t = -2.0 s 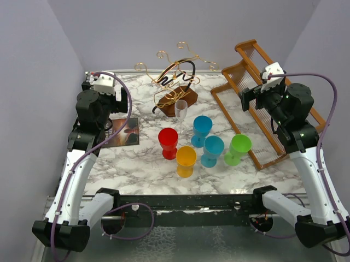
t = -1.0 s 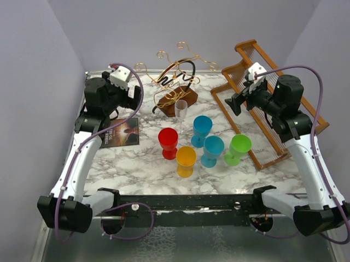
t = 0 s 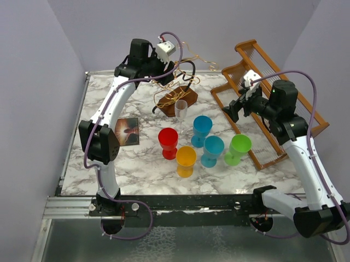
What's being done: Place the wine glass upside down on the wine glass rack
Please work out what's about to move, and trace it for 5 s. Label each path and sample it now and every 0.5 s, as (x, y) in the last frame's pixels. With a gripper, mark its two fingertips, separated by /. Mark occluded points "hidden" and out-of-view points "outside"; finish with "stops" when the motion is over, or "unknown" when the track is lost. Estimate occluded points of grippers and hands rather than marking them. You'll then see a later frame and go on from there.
gold wire glass rack: (176, 85) (176, 85) (167, 90) (163, 93) (158, 97) stops
clear wine glass: (181, 115) (181, 115) (181, 115) (181, 115) (181, 115) (181, 115) (181, 115) (184, 116) (185, 116) (186, 112) (199, 96)
robot's left gripper: (165, 69)/(173, 77) (166, 73)/(168, 75) (157, 80)/(160, 82) (148, 89)/(152, 91) (147, 88)/(153, 91) (142, 78)/(156, 85) (140, 75)/(154, 84) (138, 76)/(153, 85) (137, 76)/(152, 85) (133, 75)/(151, 84) (132, 70)/(151, 80)
robot's right gripper: (223, 108)/(238, 91) (223, 110)/(238, 94) (220, 110)/(234, 94) (217, 115)/(229, 99) (200, 115)/(209, 102) (181, 102)/(189, 94) (183, 103)/(189, 97) (188, 104)/(190, 103) (188, 105)/(189, 104) (189, 99)/(190, 98) (205, 83)/(205, 83)

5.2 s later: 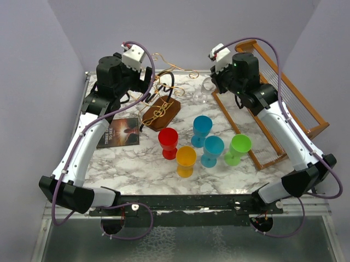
clear wine glass: (205, 90) (203, 82) (201, 73) (199, 66) (196, 66) (170, 50) (140, 36) (124, 47) (138, 62) (149, 71) (155, 73)
robot's left gripper: (132, 69)/(151, 78) (146, 66)/(162, 74) (165, 63)/(177, 69) (169, 66)/(176, 69) (170, 68)/(170, 68) (137, 57)/(138, 57) (104, 26)/(105, 26) (99, 30)/(100, 31) (125, 39)/(125, 40) (145, 49)/(145, 50) (156, 53)/(156, 53)
robot's right gripper: (212, 79)/(213, 79) (236, 66)/(237, 65) (224, 51)/(225, 50) (215, 55)/(216, 54) (215, 56)/(216, 55) (214, 61)/(228, 46) (209, 69)/(224, 51) (206, 78)/(219, 59) (206, 80)/(217, 61) (206, 82)/(217, 63) (207, 82)/(218, 64)

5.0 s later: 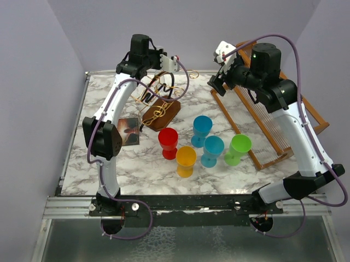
robot's left gripper: (156, 52)/(156, 53) (159, 51)/(159, 51) (156, 48)/(156, 49) (153, 53)/(154, 53) (153, 54)/(153, 54) (153, 57)/(154, 58) (154, 58)/(154, 60) (152, 56)/(153, 63) (151, 55)/(153, 65) (144, 44)/(150, 61) (127, 31)/(146, 49)
robot's right gripper: (207, 82)/(218, 64) (208, 82)/(219, 64) (209, 82)/(220, 64) (209, 83)/(220, 64) (209, 83)/(220, 64) (209, 84)/(220, 65) (208, 86)/(219, 68) (208, 87)/(219, 69) (208, 89)/(219, 71) (207, 106)/(216, 89) (202, 116)/(210, 105)

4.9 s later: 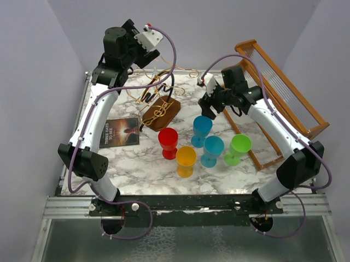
blue wine glass: (201, 131) (201, 131) (206, 122) (215, 99) (226, 68) (218, 57) (211, 62) (207, 67) (194, 61) (185, 58) (199, 82)
robot's left gripper: (130, 32)/(147, 51) (125, 36)/(145, 53) (126, 39)/(146, 55) (132, 41)/(153, 54) (160, 48)/(175, 56) (178, 55)/(186, 58) (187, 59)/(189, 60) (188, 61)/(188, 61) (163, 40)/(163, 40) (164, 43)/(165, 43) (188, 61)/(188, 62)
robot's right gripper: (202, 114)/(210, 101) (204, 122)/(207, 118) (208, 115)/(209, 114) (232, 84)/(233, 83) (243, 53)/(244, 52) (230, 47)/(231, 46) (222, 52)/(223, 51) (219, 57)/(222, 55) (222, 67)/(242, 49) (232, 65)/(255, 48) (242, 64)/(267, 47)

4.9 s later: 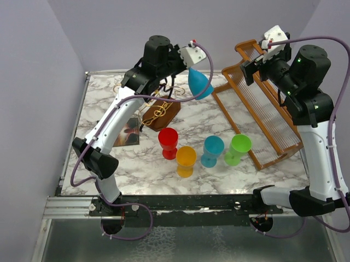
blue wine glass: (199, 81) (201, 92) (194, 92) (192, 89) (193, 87) (195, 86) (197, 87) (197, 89) (195, 91) (192, 91) (191, 89)
robot's left gripper: (184, 58)/(184, 59) (192, 73)/(192, 73) (188, 72)/(188, 73) (186, 72)/(187, 73) (189, 69)/(189, 69) (192, 68)/(192, 69) (196, 69)/(196, 70) (196, 73)/(196, 73) (193, 75)/(193, 75) (192, 77)/(192, 79) (190, 79)/(190, 83)
robot's right gripper: (241, 64)/(265, 47) (242, 66)/(266, 49) (241, 68)/(264, 51) (240, 69)/(263, 52) (240, 69)/(263, 53) (240, 69)/(263, 53) (242, 69)/(266, 52) (243, 70)/(266, 53) (244, 70)/(267, 53) (244, 72)/(267, 56) (241, 78)/(263, 62)

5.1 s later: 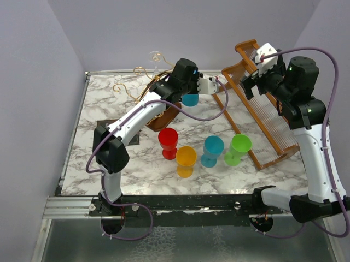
green wine glass: (238, 149) (238, 149) (238, 149) (237, 147) (234, 132) (231, 97) (225, 72) (219, 70) (211, 68) (188, 58) (166, 48)
robot's left gripper: (189, 79)/(190, 83) (183, 71)/(189, 87) (165, 61)/(180, 78) (166, 62)/(181, 79) (163, 60)/(179, 76) (155, 51)/(175, 64) (169, 56)/(184, 63) (184, 65)/(191, 67) (193, 70)/(194, 70) (186, 68)/(187, 68) (136, 39)/(136, 39)
robot's right gripper: (240, 82)/(262, 65) (237, 109)/(252, 91) (237, 136)/(246, 122) (240, 138)/(243, 133) (238, 123)/(238, 122) (239, 84)/(240, 83) (239, 61)/(240, 60) (233, 61)/(234, 60) (232, 61)/(233, 60) (228, 68)/(237, 57) (230, 71)/(249, 50)

